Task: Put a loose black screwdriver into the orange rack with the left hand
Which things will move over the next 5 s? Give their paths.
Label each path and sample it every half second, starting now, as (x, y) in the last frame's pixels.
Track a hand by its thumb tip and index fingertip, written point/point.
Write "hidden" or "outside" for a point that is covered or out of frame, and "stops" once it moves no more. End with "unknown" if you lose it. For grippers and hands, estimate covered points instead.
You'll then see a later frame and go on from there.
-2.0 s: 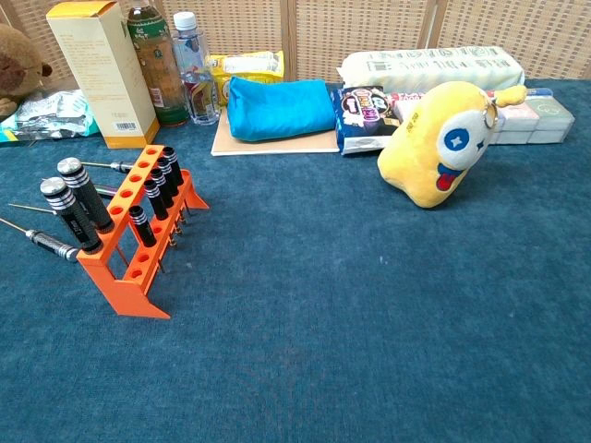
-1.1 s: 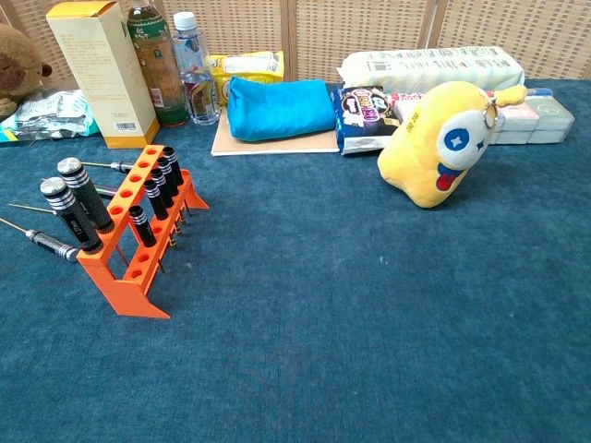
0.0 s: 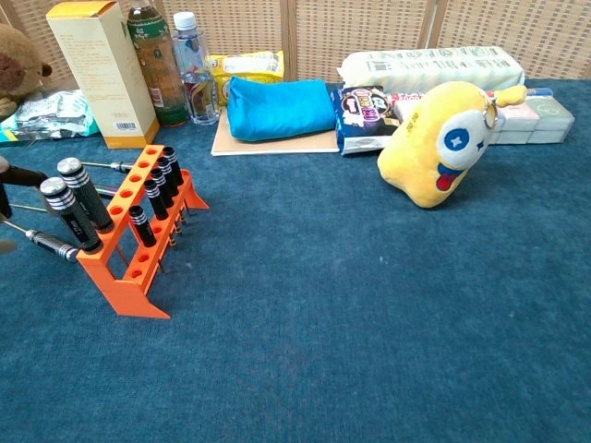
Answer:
black screwdriver: (46, 241) (46, 241) (46, 241) (46, 241) (46, 241) (48, 240) (47, 234) (16, 188) (3, 160) (4, 143) (2, 154)
left robot hand: (16, 246)/(55, 196) (39, 258)/(63, 209) (42, 259)/(65, 215) (48, 258)/(66, 218) (53, 261)/(68, 226) (59, 256)/(68, 232) (57, 248)/(64, 229) (13, 182)/(22, 181) outside outside outside

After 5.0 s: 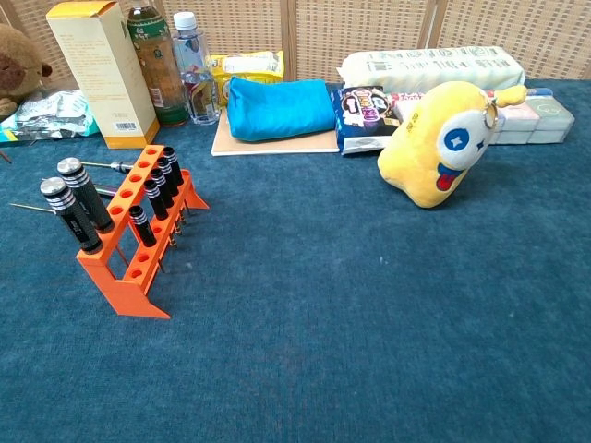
black screwdriver: (2, 155) (16, 98) (40, 97) (40, 91) (51, 95) (60, 100) (62, 108) (69, 121) (80, 140) (93, 161) (97, 172)
left robot hand: outside outside (0, 33)/(5, 16) (0, 32)/(9, 15) (8, 51)/(35, 39) (24, 63)/(48, 51) (28, 73)/(53, 61) (37, 87)/(61, 75) (50, 107)/(73, 96) (66, 132)/(88, 122) (72, 144)/(94, 136)

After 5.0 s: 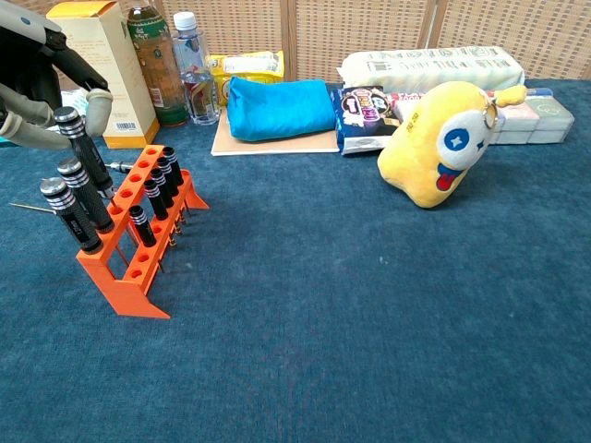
black screwdriver: (97, 172) (101, 178) (100, 178) (97, 179) (96, 184) (96, 188) (113, 192) stops
left robot hand: (71, 143)/(93, 136) (77, 151)/(98, 143) (76, 150)/(96, 143) (72, 151)/(92, 144) (70, 156)/(90, 149) (68, 161)/(90, 155) (64, 166)/(122, 155) (68, 142)/(125, 128) (118, 126)/(178, 102) (142, 118)/(142, 114) (146, 165)/(129, 157)

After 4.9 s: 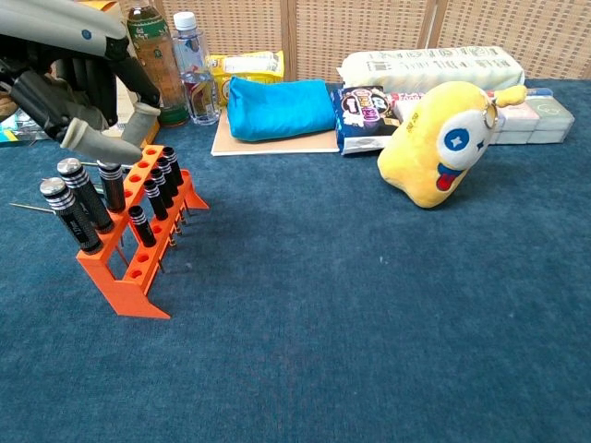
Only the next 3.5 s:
left robot hand: (141, 157)/(125, 150) (163, 196)/(144, 183) (160, 208)/(135, 183) (140, 202)/(120, 176) (119, 186)/(102, 162) (115, 161)/(101, 137) (98, 84)/(137, 54) outside

